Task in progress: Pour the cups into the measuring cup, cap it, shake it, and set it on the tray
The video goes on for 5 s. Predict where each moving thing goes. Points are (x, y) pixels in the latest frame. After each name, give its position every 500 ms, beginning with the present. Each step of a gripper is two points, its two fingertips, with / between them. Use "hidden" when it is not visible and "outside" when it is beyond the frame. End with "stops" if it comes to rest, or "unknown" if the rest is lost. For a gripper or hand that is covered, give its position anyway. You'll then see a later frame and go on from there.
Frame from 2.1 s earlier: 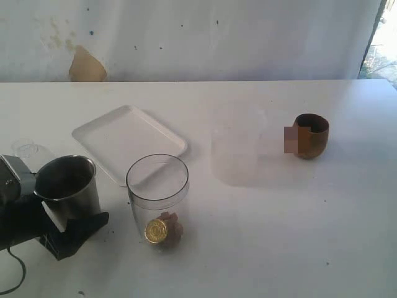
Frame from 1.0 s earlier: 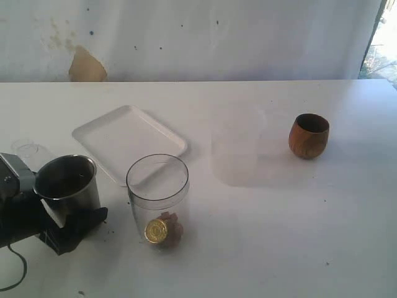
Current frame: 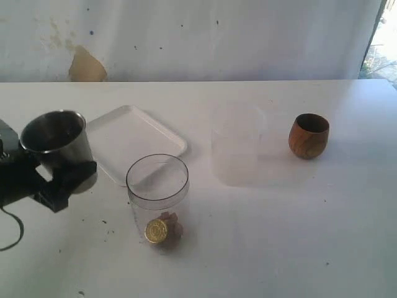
steel cup: (60, 150) (104, 118) (134, 106) (126, 104) (122, 106) (126, 111) (128, 113) (128, 112) (134, 114) (139, 118) (138, 117)
robot's left gripper: (69, 144)/(94, 164) (106, 86)/(130, 105) (140, 105)/(161, 135) (135, 100)/(154, 135) (131, 100)/(148, 136) (135, 103)/(147, 144) (140, 98)/(150, 142) (139, 96)/(150, 140) (145, 97)/(156, 142) (149, 99)/(156, 144) (146, 93)/(155, 138)

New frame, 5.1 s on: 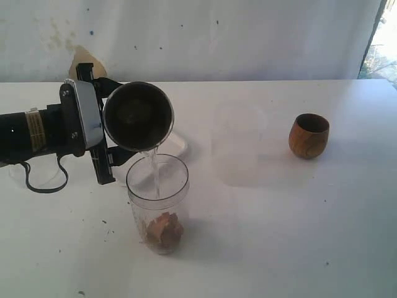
steel cup: (138, 117) (138, 117) (138, 115) (138, 113) (139, 113) (139, 112) (139, 112) (115, 70) (95, 79) (88, 91) (57, 107)
robot's left gripper: (146, 93)/(155, 138) (145, 89)/(153, 134) (144, 85)/(152, 131) (143, 81)/(151, 126) (146, 74)/(153, 120) (146, 72)/(154, 118) (146, 71)/(154, 117) (118, 64)/(146, 93) (95, 83)/(127, 92) (89, 92)/(121, 100) (49, 106)/(87, 113)

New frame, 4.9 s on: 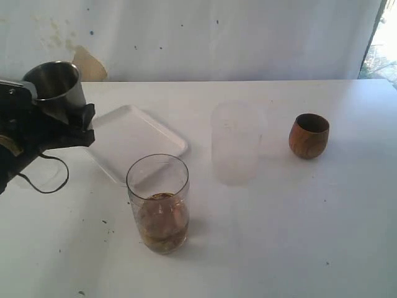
steel cup: (58, 100) (52, 137) (49, 167) (56, 170) stops
robot's left gripper: (55, 101)/(93, 108) (33, 150)/(72, 154) (50, 165)/(86, 171) (53, 170)/(89, 177) (47, 167)/(95, 177) (46, 166)/(96, 176) (42, 164)/(93, 178) (37, 178)/(88, 193) (20, 177)/(76, 192) outside/(53, 171) outside/(1, 87)

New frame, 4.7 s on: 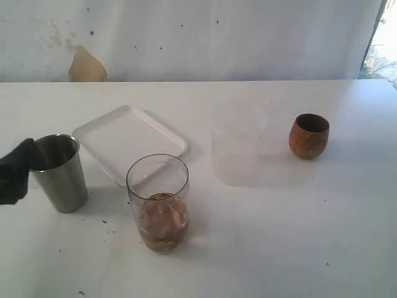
clear domed shaker lid: (33, 165) (33, 165) (33, 165) (33, 165) (33, 165) (33, 165) (32, 164) (20, 151) (17, 115) (77, 103) (142, 134)
robot's left gripper: outside/(31, 143) outside/(10, 76) outside/(1, 61) outside outside outside/(33, 138) (5, 150)/(40, 145) (11, 151)/(35, 148) outside (65, 80)/(91, 79) (136, 113)/(163, 118)

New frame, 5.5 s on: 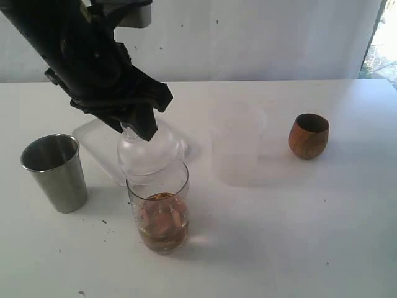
clear domed shaker lid: (150, 150) (150, 150) (149, 148) (141, 166) (151, 157) (157, 161) (158, 162) (158, 165) stops
robot's left gripper: (128, 126)/(154, 134) (127, 126)/(153, 135) (122, 121)/(148, 133) (121, 137)/(145, 153) (129, 128)/(154, 143) (135, 134)/(159, 150) (137, 133)/(160, 149) (135, 135)/(159, 151) (134, 132)/(163, 152) (139, 125)/(168, 145) (145, 112)/(162, 123)

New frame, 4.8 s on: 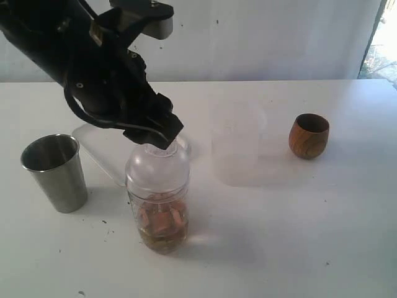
robot's left gripper: (140, 123)/(170, 142) (174, 103)/(174, 104) (167, 122)/(167, 122) (160, 145)/(160, 145) (166, 117)/(166, 117) (163, 148)/(163, 148) (163, 149)/(163, 149) (162, 116)/(167, 121) (121, 48)/(121, 48) (41, 65)/(41, 65) (31, 83)/(31, 83)

